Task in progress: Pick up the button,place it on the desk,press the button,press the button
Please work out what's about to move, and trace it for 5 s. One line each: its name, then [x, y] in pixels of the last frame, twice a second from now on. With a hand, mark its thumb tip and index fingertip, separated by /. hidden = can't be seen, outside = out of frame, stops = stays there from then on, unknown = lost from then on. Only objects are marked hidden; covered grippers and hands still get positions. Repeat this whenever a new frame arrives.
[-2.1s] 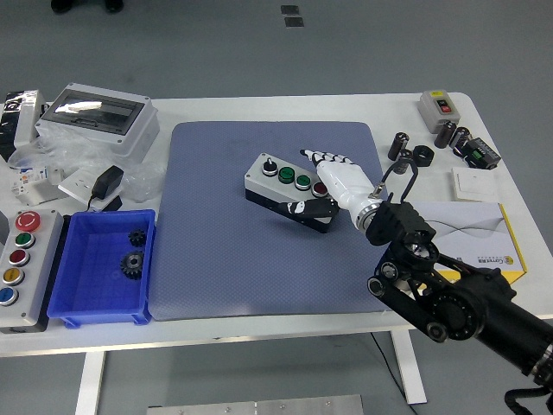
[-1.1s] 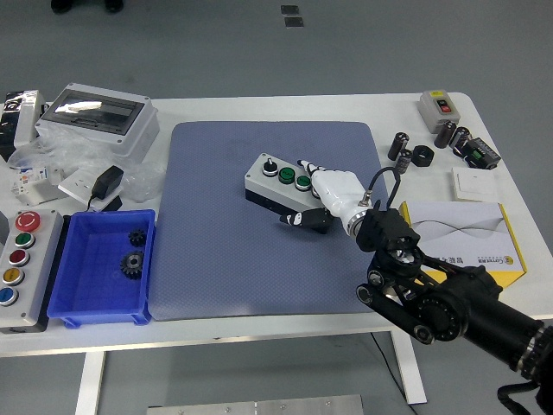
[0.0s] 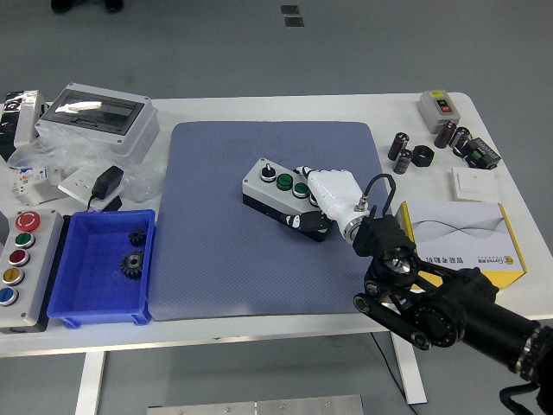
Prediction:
grey button box: [288, 199] [281, 193] [269, 205] [263, 234] [270, 238] [274, 237] [279, 237] stops
white and black robot hand: [282, 218]/[295, 169] [276, 214]/[285, 163] [265, 228]/[266, 174] [265, 257]/[256, 202] [270, 259]/[264, 207] [275, 259]/[265, 206] [282, 256]/[266, 201] [282, 251]/[265, 200] [288, 251]/[270, 199] [301, 252]/[285, 198] [305, 259]/[287, 201]

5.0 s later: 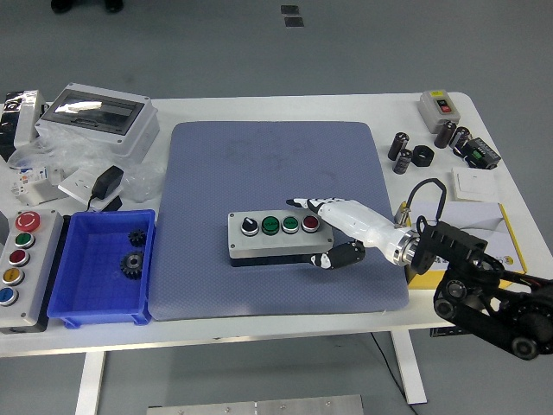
white and black robot hand: [305, 259]/[287, 201] [314, 238]/[301, 180] [348, 219]/[336, 160] [337, 223]/[321, 192] [327, 226]/[309, 219] [326, 226]/[308, 218] [321, 208]/[303, 198] [334, 163]/[320, 147] [353, 143]/[348, 120] [361, 128]/[346, 114] [389, 99]/[355, 102]

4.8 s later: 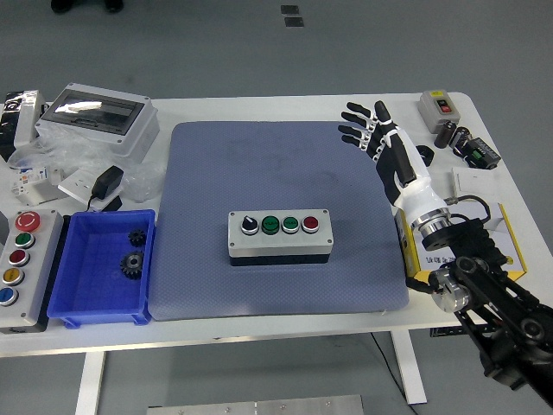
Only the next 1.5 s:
white and black robot hand: [378, 103]/[347, 105] [404, 93]/[366, 97] [427, 86]/[382, 90] [438, 84]/[390, 87]

